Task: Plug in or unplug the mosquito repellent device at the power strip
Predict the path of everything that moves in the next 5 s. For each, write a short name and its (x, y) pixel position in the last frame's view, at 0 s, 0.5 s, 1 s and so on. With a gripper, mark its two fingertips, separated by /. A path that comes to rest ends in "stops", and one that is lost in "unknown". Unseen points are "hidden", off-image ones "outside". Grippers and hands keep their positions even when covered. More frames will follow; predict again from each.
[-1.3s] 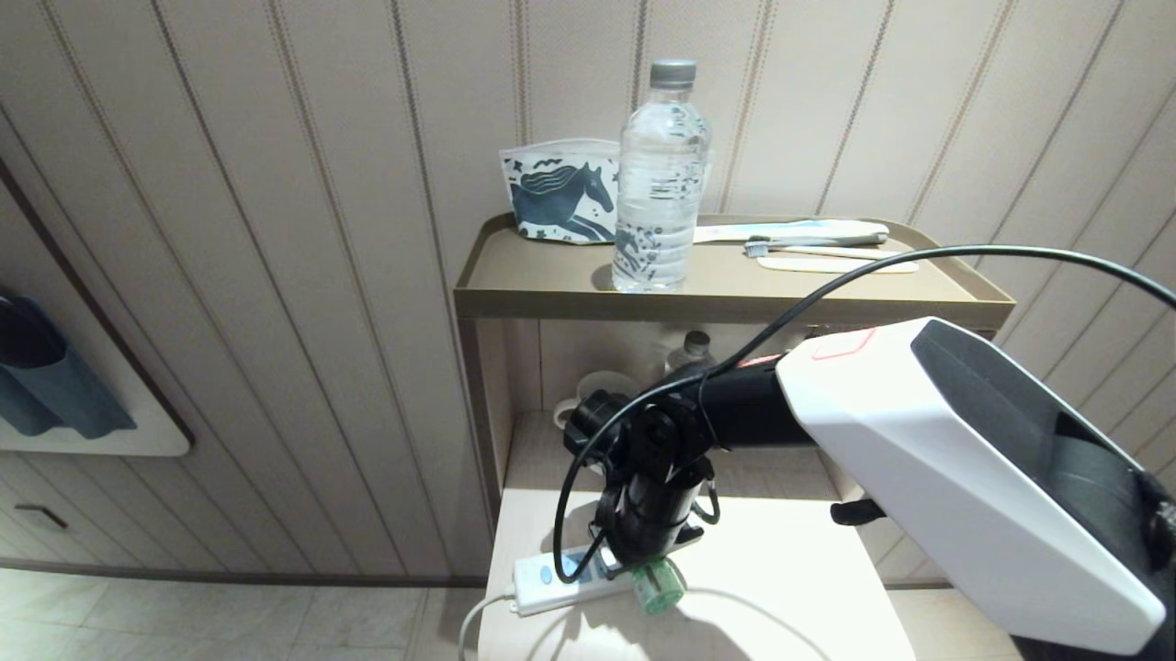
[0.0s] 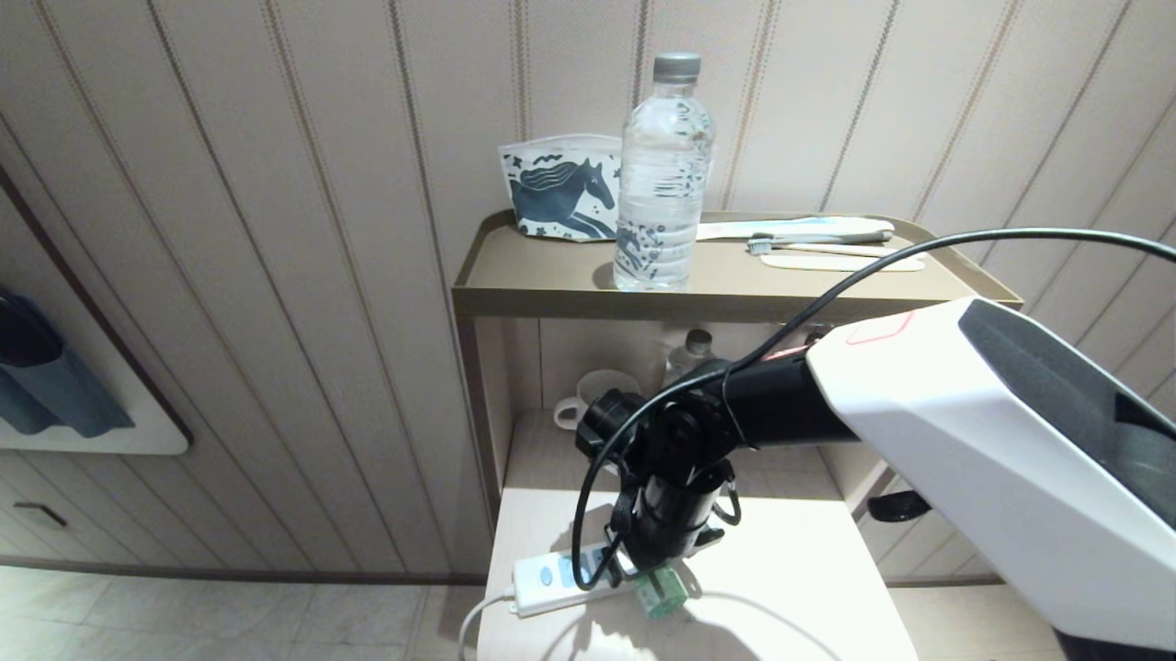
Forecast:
robot's right gripper: (616, 594)/(688, 561) (606, 574)/(685, 541) (660, 553)/(703, 534) (872, 520)/(876, 518) outside outside outside outside stops

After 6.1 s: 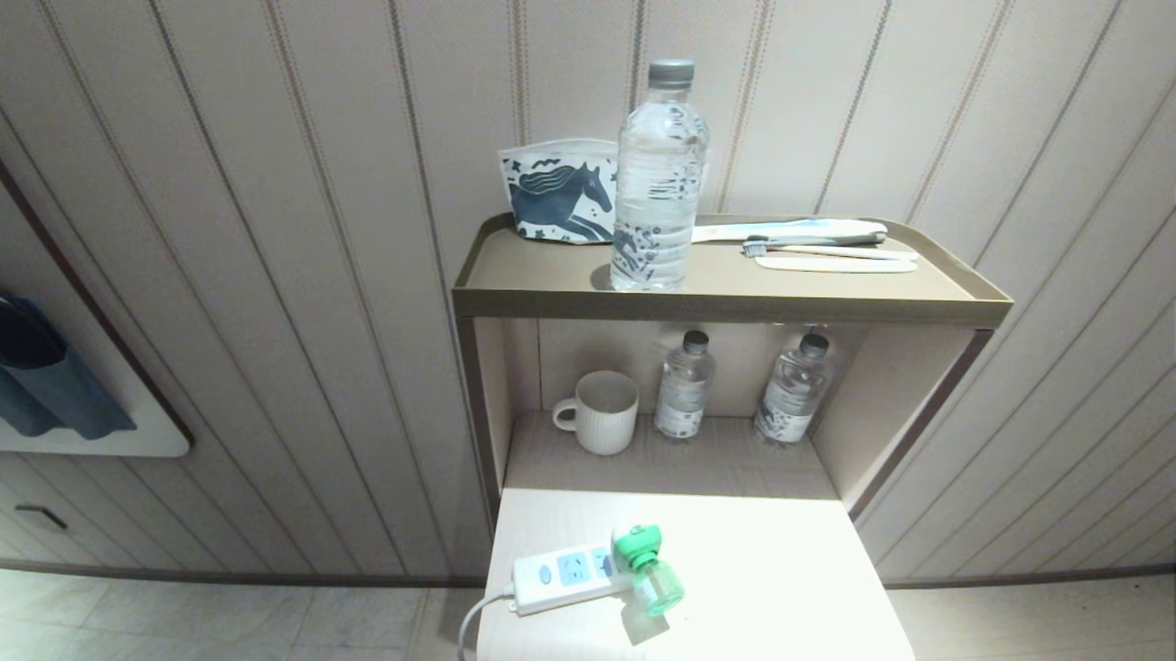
robot's right gripper: outside (994, 260)/(998, 261) (706, 410)/(724, 408) (655, 500)/(722, 463) (629, 567)/(706, 514) (611, 591)/(687, 535) (620, 578)/(688, 521) (606, 578)/(674, 523) (612, 579)/(670, 531) (623, 573)/(658, 544) (626, 576)/(662, 546)

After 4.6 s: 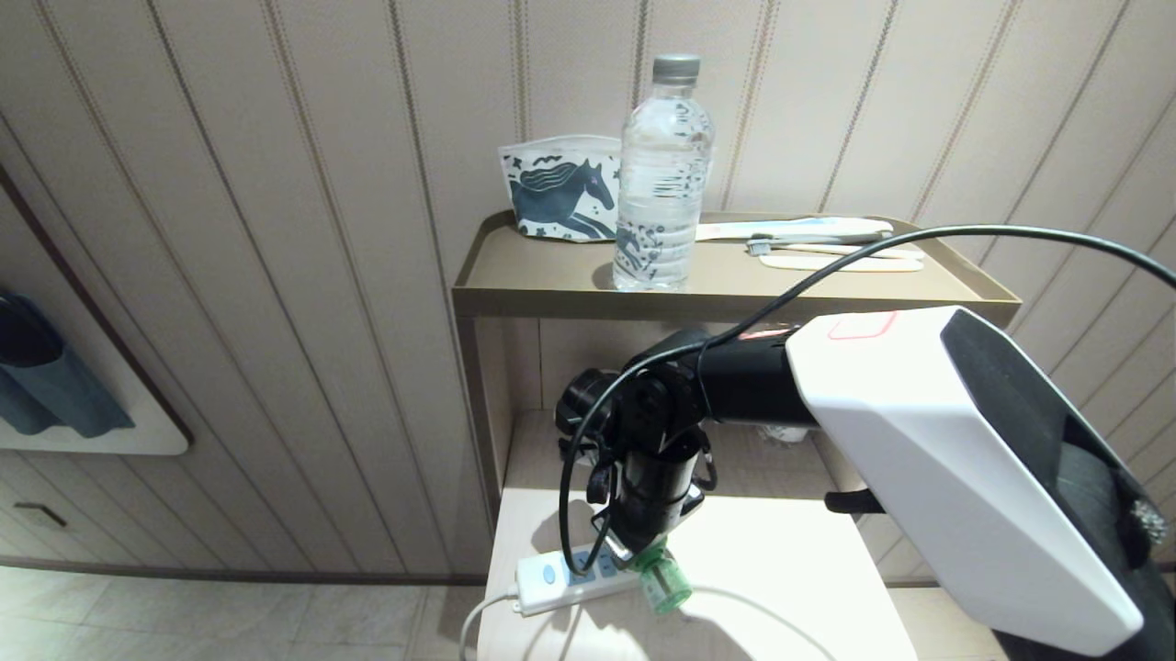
robot's left gripper: outside outside (214, 502)/(215, 502) (395, 609)/(397, 609) (458, 616)/(459, 616) (480, 625)/(482, 626) (515, 638)/(516, 638) (533, 630)/(534, 631) (523, 585)/(525, 586) (532, 600)/(534, 600) (537, 612)/(539, 612)

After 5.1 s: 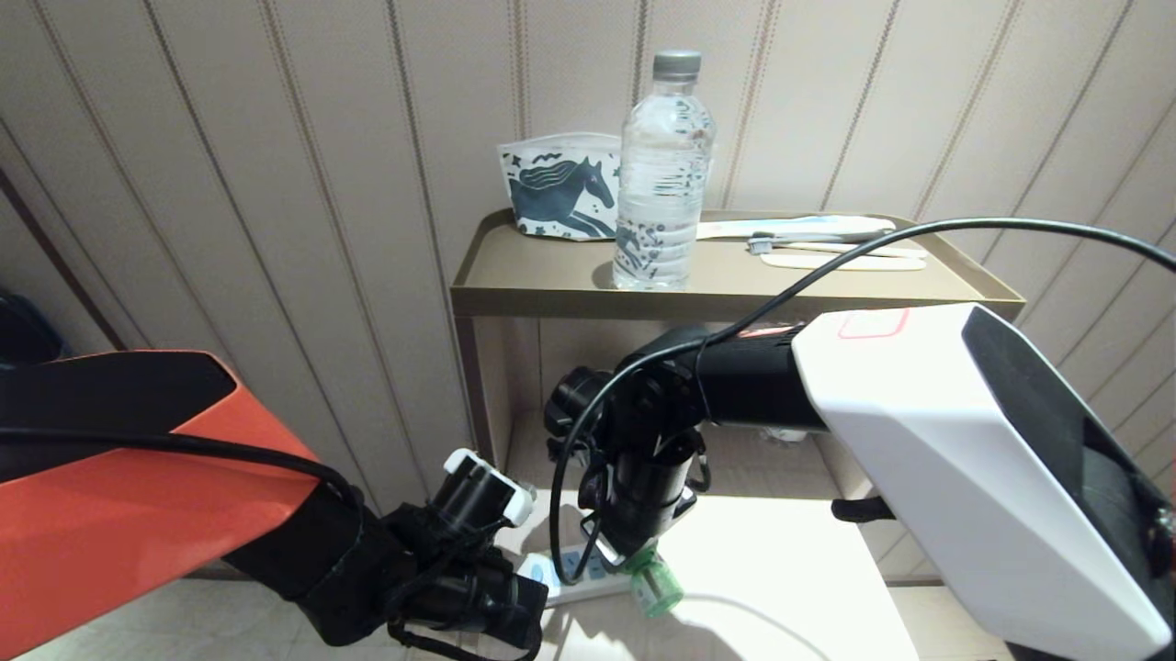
white power strip: (575, 577) (573, 583) (572, 585) (570, 585) (569, 583) (568, 582) (571, 582) (573, 583) (576, 585) (580, 590) (585, 599)
robot's left gripper: (538, 614)/(539, 614) (560, 565)/(561, 565) (561, 572)/(562, 572) (559, 580)/(560, 581) (554, 590)/(555, 591) (553, 597)/(555, 597) (559, 603)/(560, 603) (563, 609)/(565, 610) (564, 614)/(566, 615) (571, 622)/(573, 623) (580, 634)/(582, 635)
robot's right gripper: (613, 576)/(649, 546) (612, 582)/(648, 551) (611, 585)/(647, 554) (612, 586)/(647, 556) (612, 582)/(648, 553) (597, 568)/(634, 540) (595, 558)/(633, 531) (589, 553)/(627, 524) (584, 553)/(622, 523) (585, 572)/(622, 541) (580, 561)/(617, 531)

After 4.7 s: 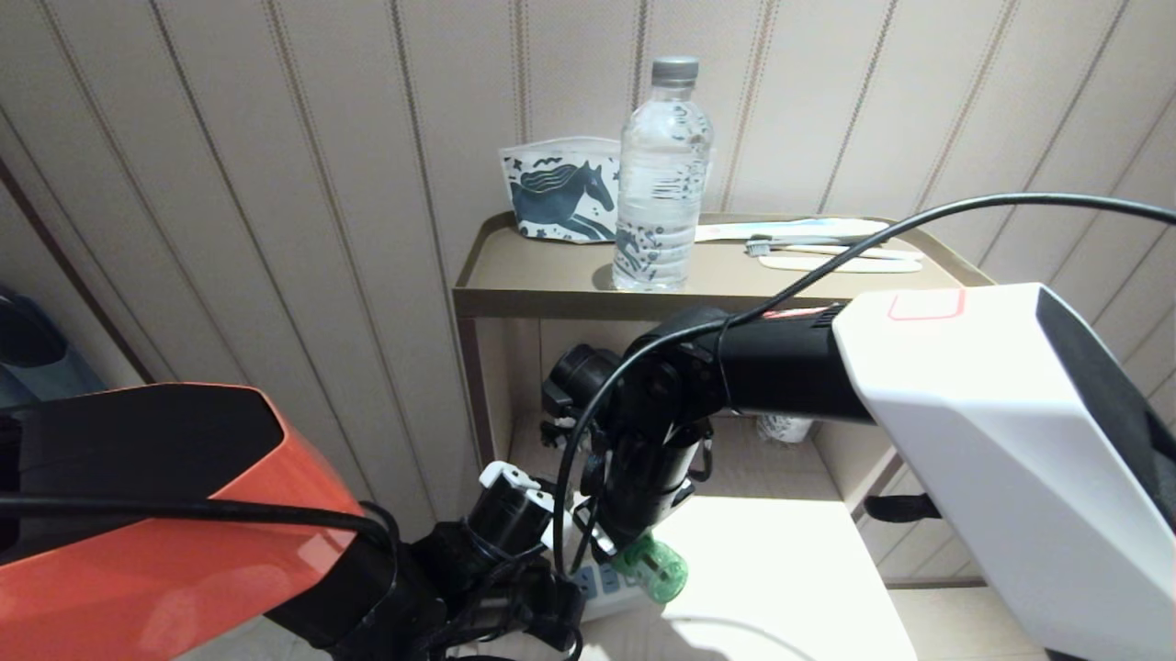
green mosquito repellent device: (641, 562) (642, 552) (665, 548) (755, 564) (855, 579) (934, 578) (960, 555) (962, 509) (920, 495) (906, 493) (932, 505)
white power strip: (582, 593) (588, 605) (592, 613) stops
robot's left gripper: (575, 625)/(577, 626) (583, 639)/(585, 640) (591, 612)/(593, 613) (563, 541)/(565, 542) (381, 571)/(383, 572) outside outside outside outside stops
robot's right gripper: (585, 570)/(622, 539) (585, 556)/(622, 525) (610, 549)/(648, 518) (698, 567)/(738, 535) (781, 576)/(823, 546) (873, 560)/(926, 537) (886, 515)/(949, 505) (903, 478)/(970, 474) (852, 454)/(911, 452) (847, 470)/(905, 466) (882, 475)/(947, 470)

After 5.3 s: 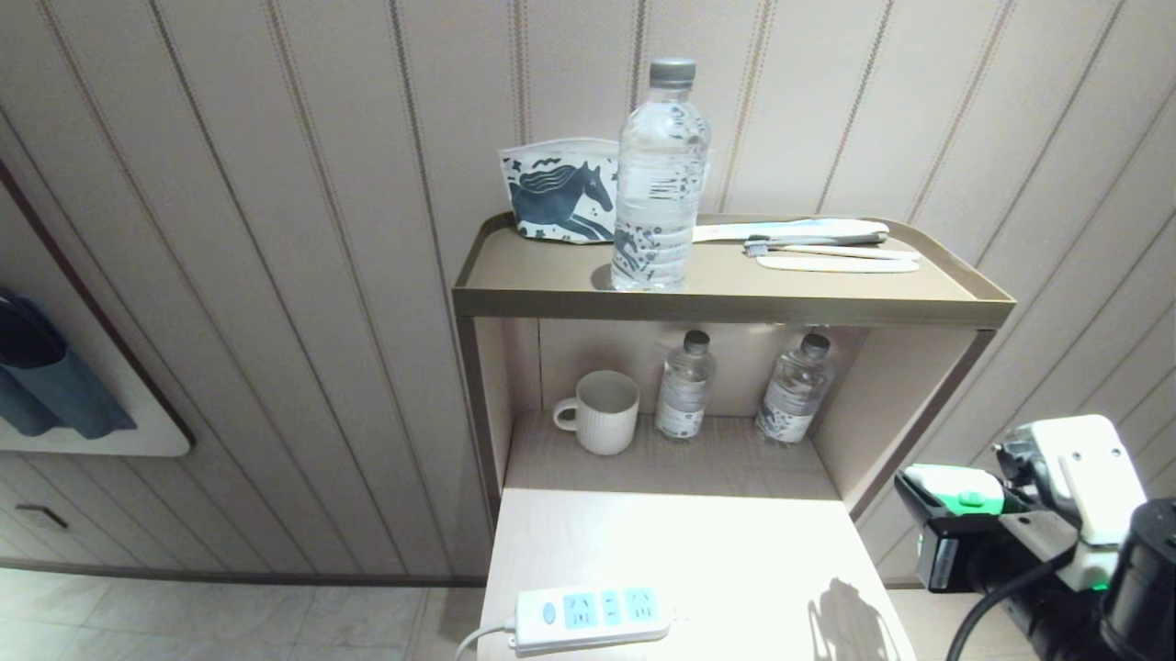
green mosquito repellent device: (948, 514) (927, 511) (868, 514) (809, 543) (768, 560) (757, 563) (752, 565) (752, 564) (747, 562) stops
robot's right gripper: (890, 484)/(956, 479) (871, 478)/(936, 474) (824, 485)/(883, 485) (777, 525)/(826, 520) (753, 545)/(798, 537) (745, 544)/(789, 535) (745, 544)/(788, 535) (738, 540)/(797, 528) (726, 528)/(802, 512) (714, 493)/(801, 475) (805, 477)/(863, 465)

